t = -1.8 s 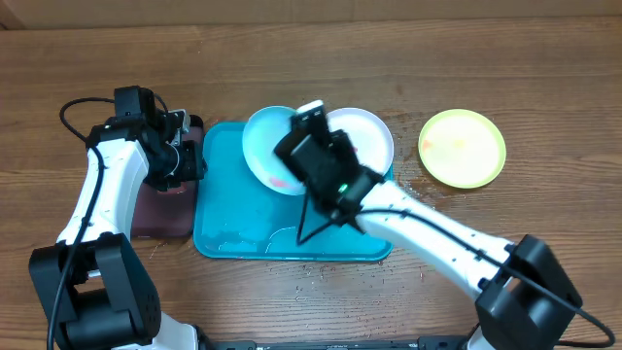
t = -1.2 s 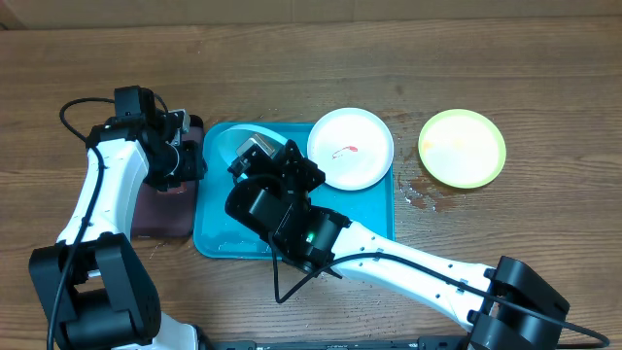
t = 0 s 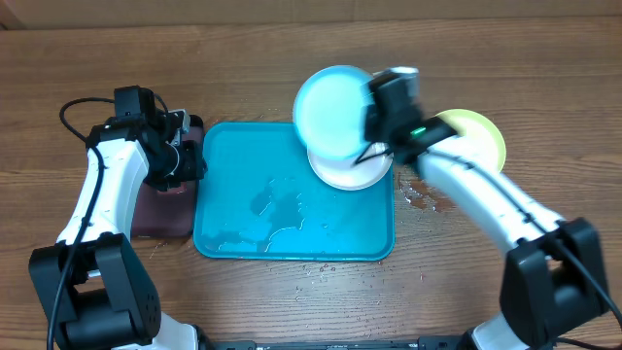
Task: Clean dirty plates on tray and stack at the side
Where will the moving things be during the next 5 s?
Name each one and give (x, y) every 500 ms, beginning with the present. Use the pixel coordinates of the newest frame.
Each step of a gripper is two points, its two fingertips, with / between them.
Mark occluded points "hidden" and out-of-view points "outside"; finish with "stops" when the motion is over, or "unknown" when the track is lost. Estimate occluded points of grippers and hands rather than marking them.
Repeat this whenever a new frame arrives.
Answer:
light blue plate: (336, 112) (454, 108) (461, 133) (463, 144) stops
white plate: (350, 149) (350, 149) (350, 149) (350, 149) (350, 149) (350, 148) (350, 147) (345, 154) (312, 165) (281, 172) (280, 167)
robot's left gripper: (184, 171)/(206, 168) (184, 171)/(206, 168) (184, 171)/(206, 168) (184, 171)/(206, 168) (184, 171)/(206, 168) (184, 171)/(206, 168) (184, 171)/(206, 168) (184, 171)/(206, 168) (183, 172)/(205, 168) (164, 167)/(188, 161) (149, 173)/(177, 164)
robot's right gripper: (390, 118)/(390, 118) (493, 141)/(493, 141) (492, 149)/(503, 162) (422, 151)/(446, 164) (388, 145)/(412, 149) (391, 143)/(405, 146) (391, 152)/(393, 152) (392, 156)/(392, 156) (347, 168)/(348, 168) (328, 170)/(328, 170) (327, 169)/(327, 169)

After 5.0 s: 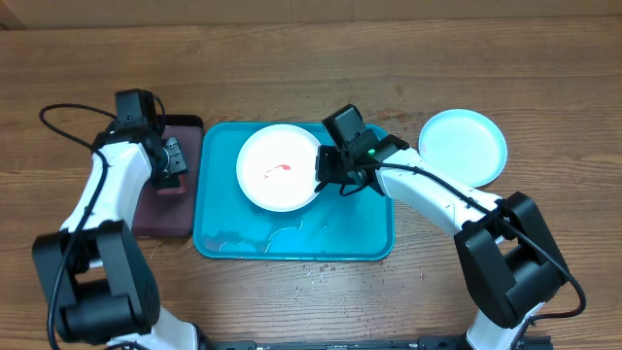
green and pink sponge: (171, 174) (172, 175) (173, 176) (174, 178) (171, 170) (166, 155) (166, 155) (168, 159) (171, 162) (169, 165) (165, 165)
robot's left gripper: (149, 173)/(177, 164) (169, 173)/(169, 173) (163, 179)/(189, 175) (171, 169)/(179, 168) (178, 170)/(178, 170) (164, 151)/(164, 151) (154, 151)/(154, 151) (152, 161)/(153, 160) (167, 162)/(167, 162) (157, 162)/(157, 162) (157, 162)/(158, 162)

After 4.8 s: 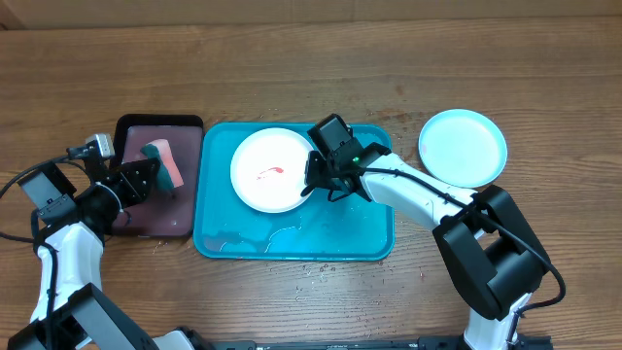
green and pink sponge: (163, 165) (167, 165) (243, 160) (277, 176) (282, 180) (284, 179) (276, 178) (266, 177) (257, 176) (230, 156) (180, 167)
robot's left gripper: (157, 162)/(157, 162) (165, 162)/(165, 162) (246, 154)/(247, 154) (285, 172)/(285, 172) (259, 175)/(260, 175) (283, 169)/(283, 169) (259, 172)/(259, 172) (275, 162)/(276, 162) (253, 171)/(254, 171) (225, 149)/(226, 149) (179, 161)/(180, 161)
robot's right gripper: (320, 174)/(320, 174) (322, 184)/(322, 184) (322, 187)/(322, 188) (321, 188)/(322, 188) (321, 188)/(322, 188) (321, 188)/(322, 188) (321, 188)/(321, 188) (321, 188)/(321, 188) (321, 188)/(321, 188) (320, 187)/(322, 188) (316, 186)/(324, 188)

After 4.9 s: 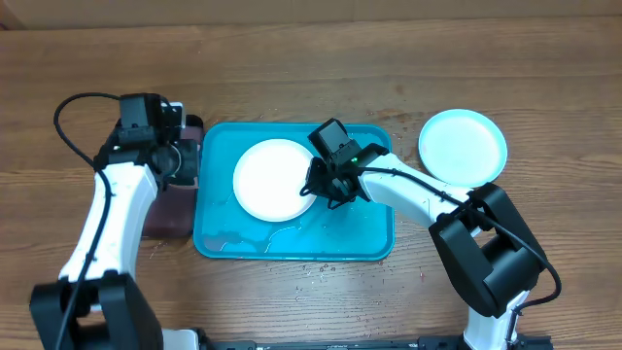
white plate: (276, 180) (276, 180) (276, 180) (276, 180) (276, 180) (276, 180) (275, 180) (273, 180) (295, 166) (296, 149) (293, 145)
green and pink sponge: (183, 165) (170, 175) (172, 178) (173, 178) (172, 177) (172, 176) (175, 171) (179, 161) stops
robot's left gripper: (182, 159)/(183, 159) (160, 166)/(180, 166) (158, 179)/(189, 179) (173, 186)/(174, 186) (148, 171)/(182, 169) (164, 163)/(184, 162) (167, 152)/(178, 151) (169, 176)/(204, 169) (168, 179)/(208, 169) stops
robot's right gripper: (316, 186)/(324, 188) (316, 186)/(324, 188) (316, 186)/(324, 188) (316, 186)/(324, 188) (316, 186)/(324, 188) (316, 186)/(324, 188) (317, 186)/(323, 187) (319, 184)/(319, 184) (342, 161)/(342, 161) (339, 141)/(339, 141) (321, 144)/(321, 144)

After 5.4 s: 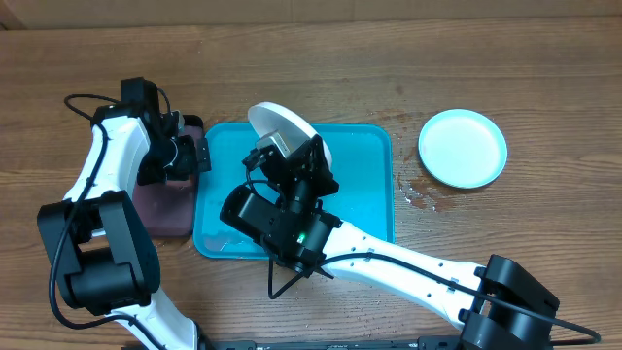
white plate: (290, 142) (288, 135) (342, 119) (444, 113) (470, 143) (463, 147) stops
robot's left gripper: (167, 177)/(210, 167) (167, 177)/(210, 167) (167, 177)/(210, 167) (167, 177)/(210, 167) (167, 177)/(210, 167) (174, 176)/(216, 165) (196, 185)/(239, 175) (189, 207)/(235, 202) (177, 206)/(228, 207) (179, 209)/(229, 209) (181, 211)/(231, 210)
robot's right gripper: (322, 142)/(322, 142) (324, 136)/(324, 136) (393, 124)/(393, 124) (490, 140)/(490, 140) (504, 171)/(504, 171) (450, 142)/(475, 160) (387, 171)/(429, 173) (398, 161)/(443, 162) (426, 171)/(477, 169) (420, 173)/(470, 173) (424, 162)/(474, 160)

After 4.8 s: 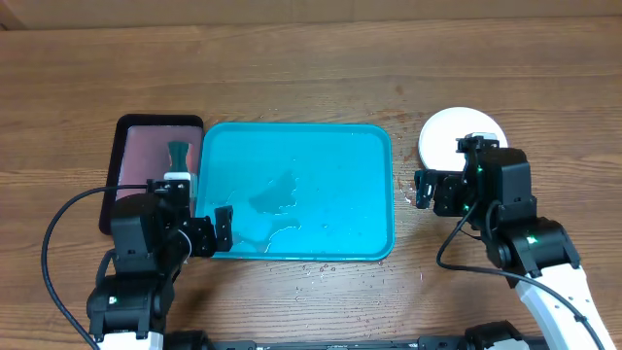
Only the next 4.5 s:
robot's left gripper: (180, 210)/(230, 210) (182, 212)/(231, 211) (183, 213)/(232, 212) (184, 214)/(233, 213) (186, 216)/(233, 214) (186, 216)/(233, 214) (180, 201)/(230, 203) (177, 190)/(229, 197) (184, 202)/(235, 208) (183, 202)/(234, 209)
robot's right gripper: (418, 176)/(466, 176) (436, 175)/(487, 169) (456, 184)/(509, 178) (446, 197)/(496, 194) stops

